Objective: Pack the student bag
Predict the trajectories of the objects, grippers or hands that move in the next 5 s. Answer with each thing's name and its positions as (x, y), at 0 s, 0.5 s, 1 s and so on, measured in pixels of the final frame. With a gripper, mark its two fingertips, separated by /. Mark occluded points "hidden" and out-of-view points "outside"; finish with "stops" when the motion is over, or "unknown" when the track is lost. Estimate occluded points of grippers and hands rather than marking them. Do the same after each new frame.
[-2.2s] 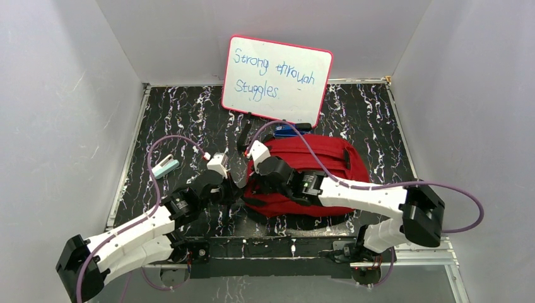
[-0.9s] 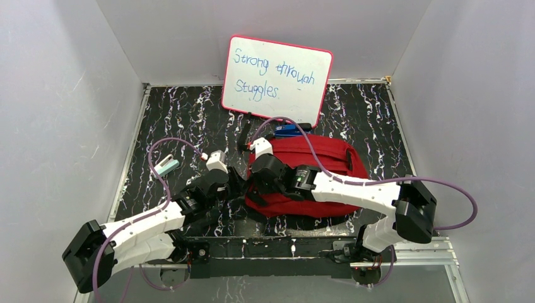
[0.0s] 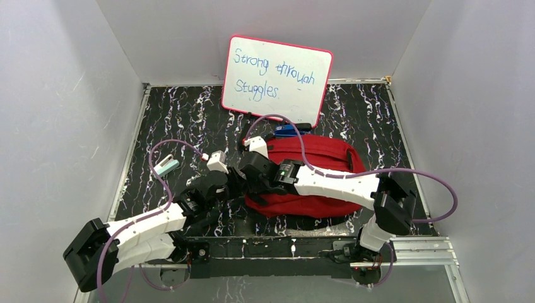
robot's left gripper: (244, 183)/(250, 182) (249, 184)/(253, 183) (251, 185)/(255, 184) (251, 185)/(256, 184) (251, 186)/(257, 185) (247, 192)/(256, 190) stops
robot's right gripper: (251, 182)/(258, 180) (254, 184)/(262, 182) (262, 184)/(262, 184) (264, 182)/(264, 182) (260, 177)/(264, 176) (257, 188)/(263, 186) (260, 193)/(265, 191) (264, 193)/(264, 193) (265, 189)/(265, 189) (275, 185)/(275, 185) (296, 180)/(296, 180)

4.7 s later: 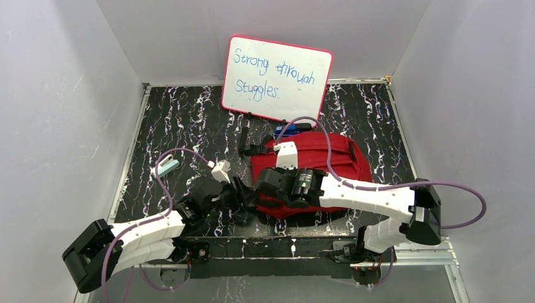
red backpack: (310, 175) (310, 175) (308, 176) (304, 177) (298, 182) (298, 182) (298, 182) (298, 182) (298, 182) (297, 181) (297, 175)
robot's left gripper: (249, 194)/(257, 193) (248, 194)/(257, 193) (247, 192)/(256, 191) (231, 174)/(241, 172) (218, 157)/(235, 154) (246, 131)/(262, 144) (314, 171)/(327, 191) (325, 184)/(338, 205) (324, 191)/(333, 213) (321, 201)/(322, 208) (321, 183)/(321, 185)
robot's right gripper: (283, 183)/(283, 183) (308, 179)/(308, 179) (322, 176)/(322, 176) (309, 161)/(320, 160) (333, 137)/(347, 140) (357, 133)/(371, 139) (374, 131)/(386, 141) (371, 131)/(383, 140) (369, 133)/(381, 142) stops

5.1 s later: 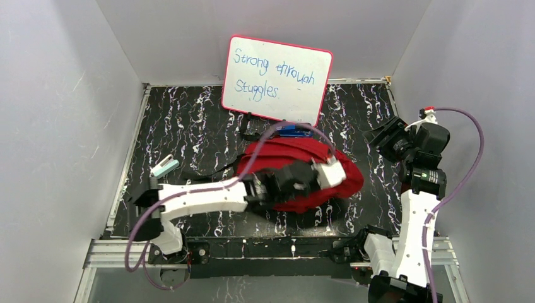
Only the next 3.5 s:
red backpack: (297, 174) (279, 153) (256, 139) (211, 132) (188, 131) (176, 133) (172, 135) (171, 135)
robot's left gripper: (318, 171)/(319, 173) (309, 127)/(311, 128) (208, 97)/(210, 97) (162, 118)/(163, 118) (140, 139)/(147, 133) (131, 152)/(150, 135) (164, 139)/(188, 130) (174, 130)/(200, 126)
robot's right gripper: (366, 133)/(377, 142) (363, 135)/(373, 144) (361, 137)/(372, 146) (360, 138)/(370, 146) (357, 138)/(367, 146) (351, 138)/(361, 147) (325, 136)/(339, 137) (320, 138)/(342, 128)

